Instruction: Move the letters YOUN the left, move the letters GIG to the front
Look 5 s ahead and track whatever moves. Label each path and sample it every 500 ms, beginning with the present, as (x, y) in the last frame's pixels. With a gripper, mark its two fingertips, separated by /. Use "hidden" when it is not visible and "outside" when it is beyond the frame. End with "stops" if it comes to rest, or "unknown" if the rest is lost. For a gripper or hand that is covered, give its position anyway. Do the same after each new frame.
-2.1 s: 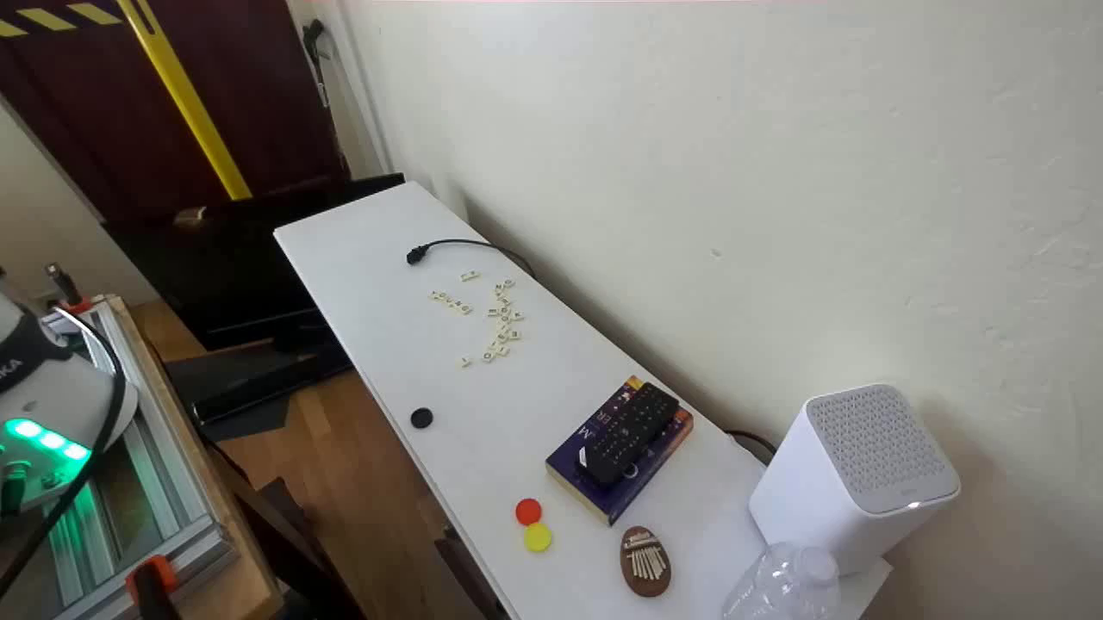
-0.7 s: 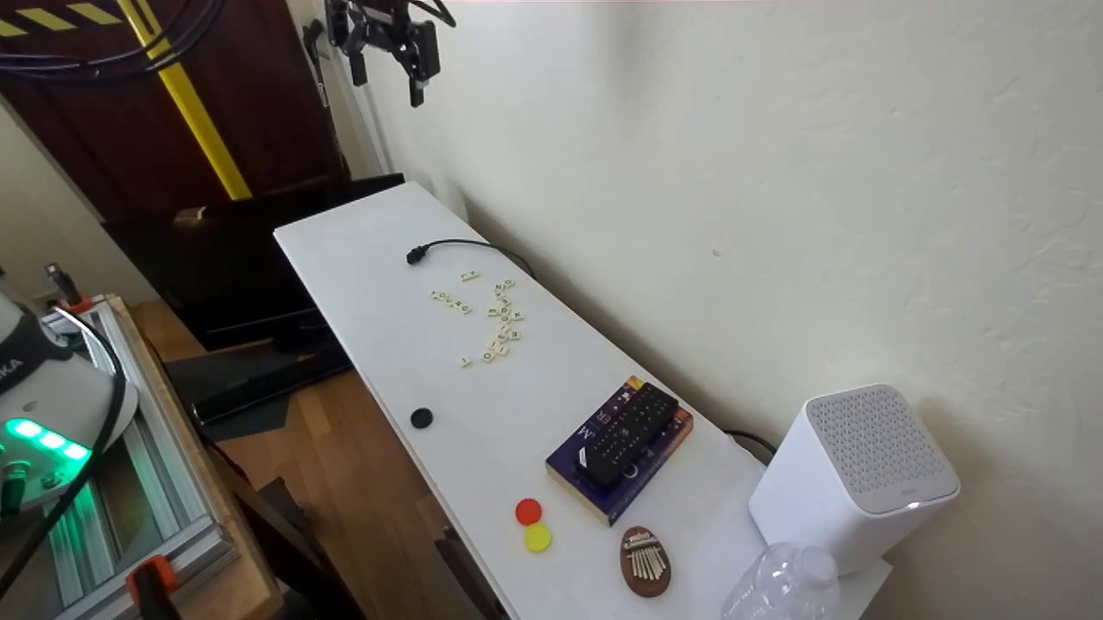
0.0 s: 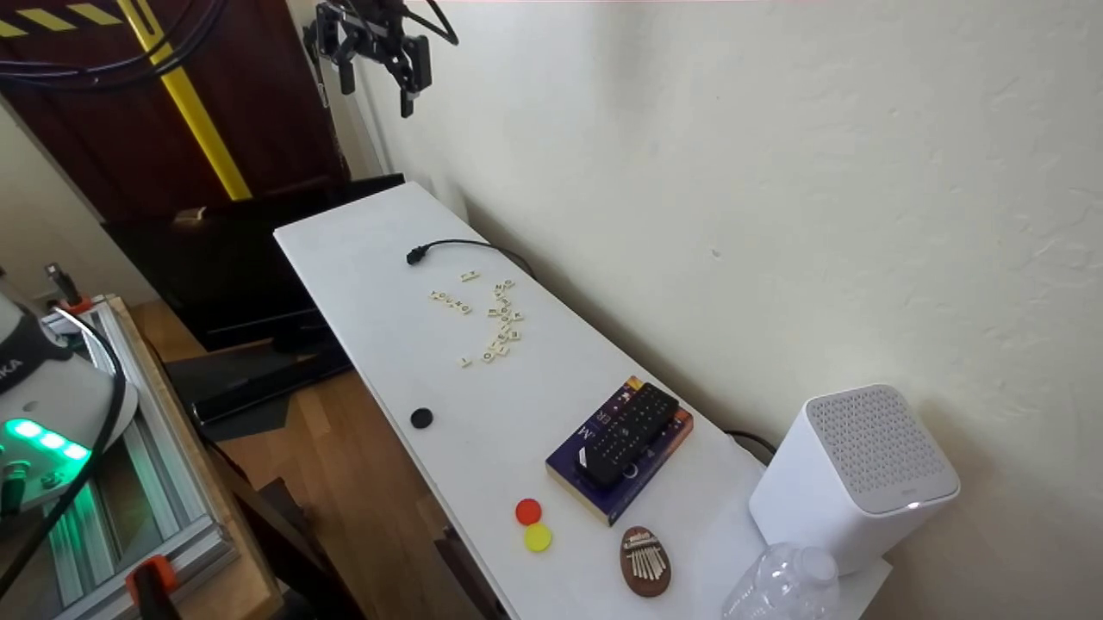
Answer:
gripper: (407, 115)/(354, 94) (396, 162)/(349, 136) (407, 206)/(366, 180) (416, 234)/(376, 209) (425, 246)/(384, 222) (423, 272)/(382, 250) (431, 290)/(395, 266) (441, 304)/(407, 282) (449, 310)/(416, 289) (457, 308)/(423, 288) (452, 298)/(419, 278)

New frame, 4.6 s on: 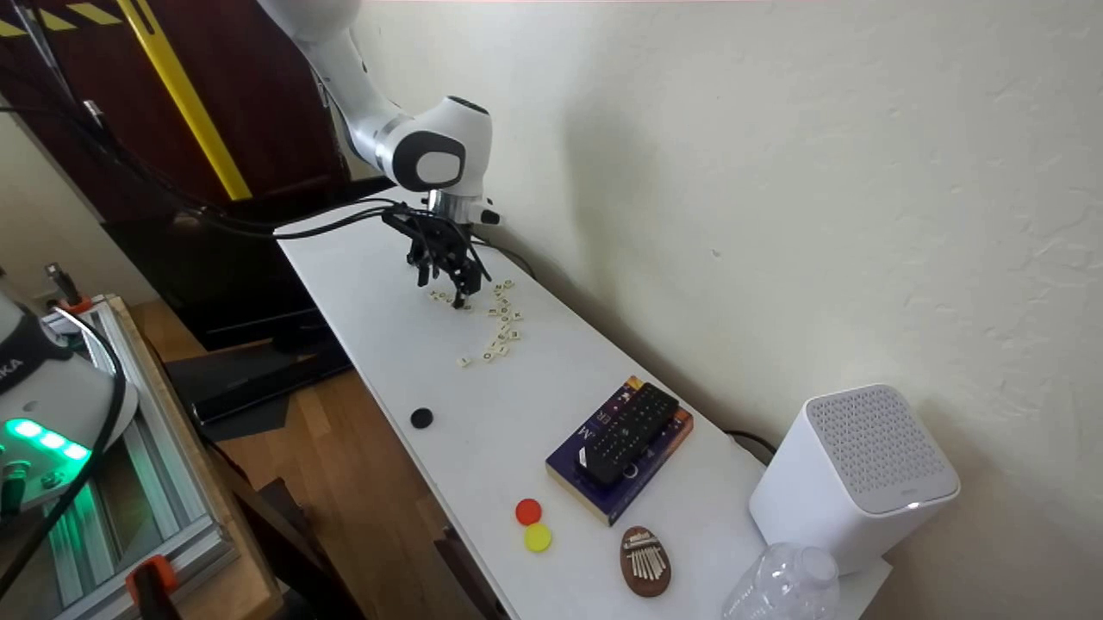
gripper: (457, 307)/(424, 287) (449, 296)/(415, 276) (440, 287)/(406, 264) (448, 265)/(415, 240) (445, 251)/(416, 228) (439, 272)/(428, 263) (449, 278)/(449, 278) (449, 278)/(449, 277) (453, 301)/(453, 301) (466, 307)/(466, 307) (470, 307)/(470, 307)

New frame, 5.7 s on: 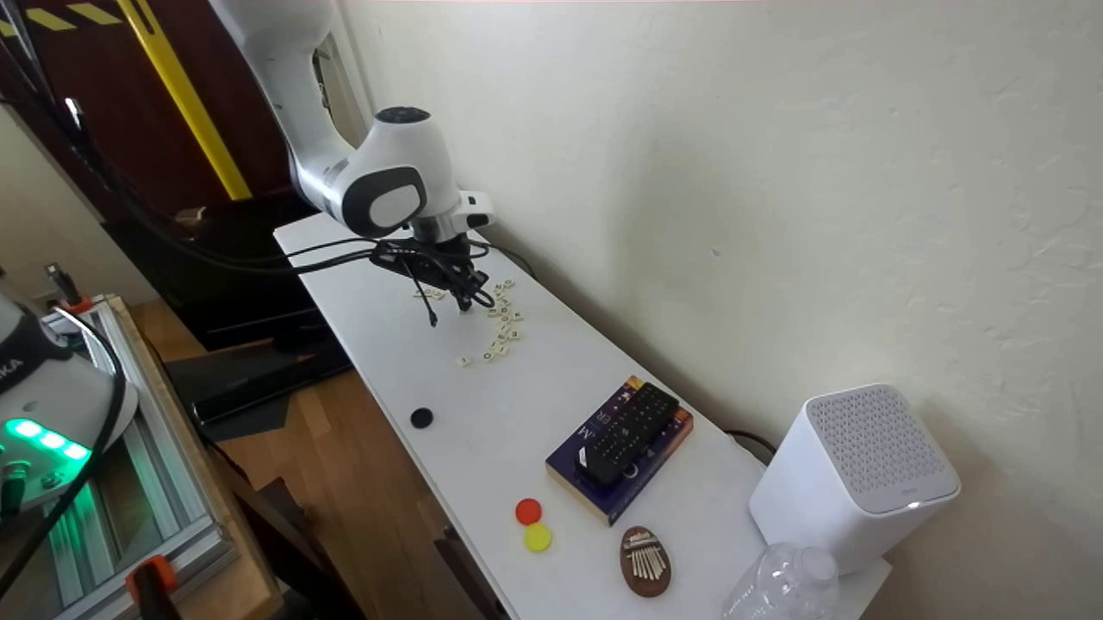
cream letter tile: (465, 312) (458, 316) (451, 320) (445, 325) (439, 329) stops
gripper: (465, 307)/(465, 307) (455, 311)/(455, 311) (449, 312)/(448, 312) (444, 318)/(443, 318) (441, 322)/(440, 322) (431, 329)/(431, 328) (440, 326)/(439, 326) (454, 331)/(454, 331) (458, 352)/(457, 352) stops

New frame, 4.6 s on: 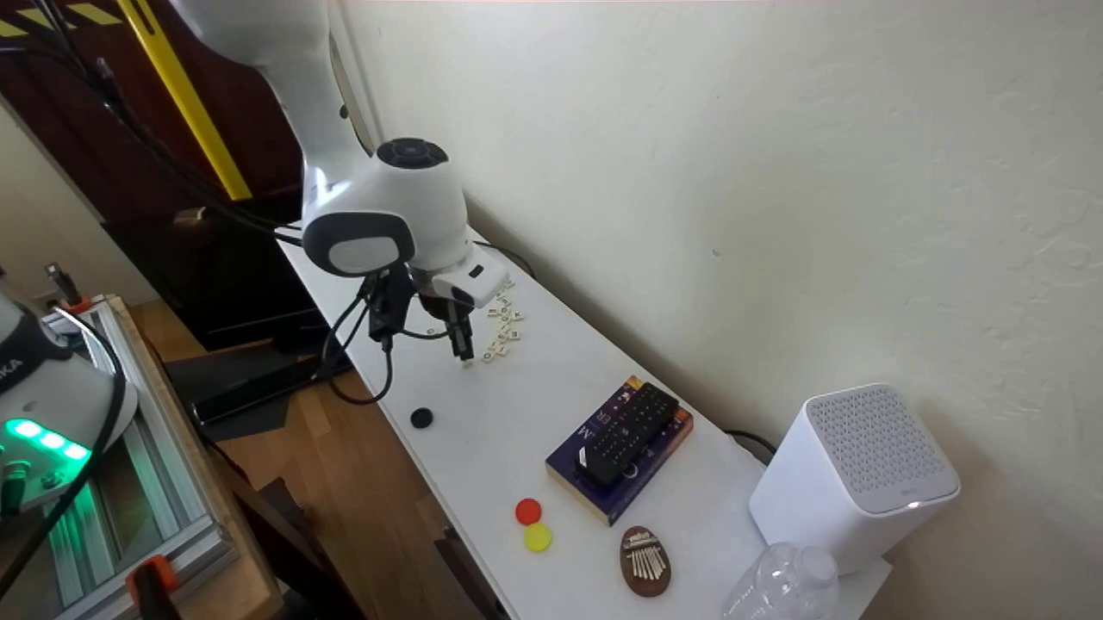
cream letter tile: (465, 363) (467, 360) (464, 353) (456, 348) (448, 344) stops
gripper: (466, 357)/(466, 357) (465, 354)/(465, 354) (460, 348)/(460, 348) (454, 342)/(454, 342) (445, 340)/(444, 340) (440, 340)/(440, 340) (437, 341)/(437, 341) (441, 334)/(441, 335) (447, 329)/(447, 329) (471, 313)/(470, 313) (504, 290)/(504, 290)

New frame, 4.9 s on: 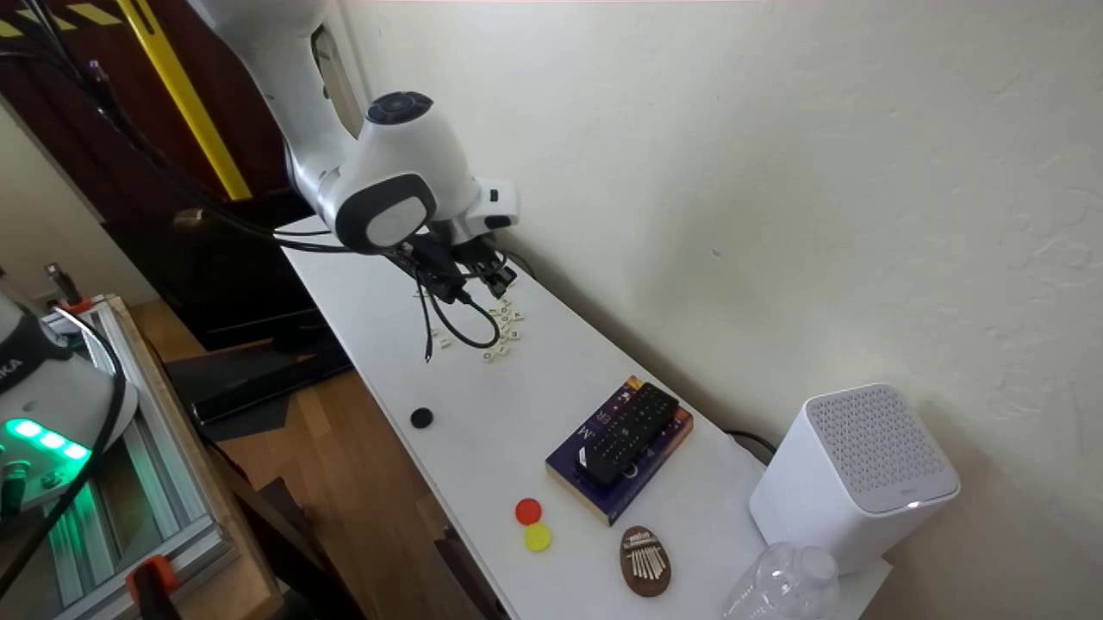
gripper: (499, 294)/(498, 294) (507, 298)/(507, 298) (507, 311)/(507, 310) (504, 320)/(504, 319) (500, 318)/(500, 318) (495, 321)/(494, 321) (499, 328)/(498, 328) (503, 318)/(503, 318) (501, 314)/(500, 314) stops

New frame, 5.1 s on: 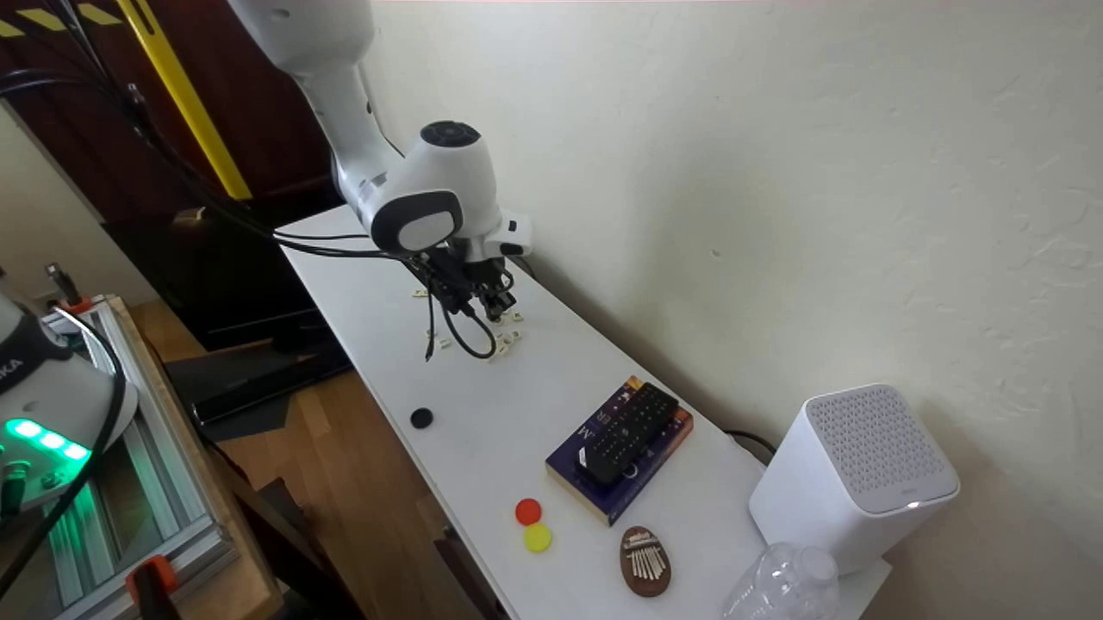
cream letter tile: (496, 322) (485, 330) (480, 334) (476, 337) stops
gripper: (493, 318)/(493, 318) (481, 325)/(481, 325) (474, 332)/(474, 332) (476, 327)/(476, 326) (472, 313)/(472, 313) (467, 331)/(466, 330) (478, 318)/(478, 318) (482, 326)/(481, 326) (478, 333)/(478, 333) stops

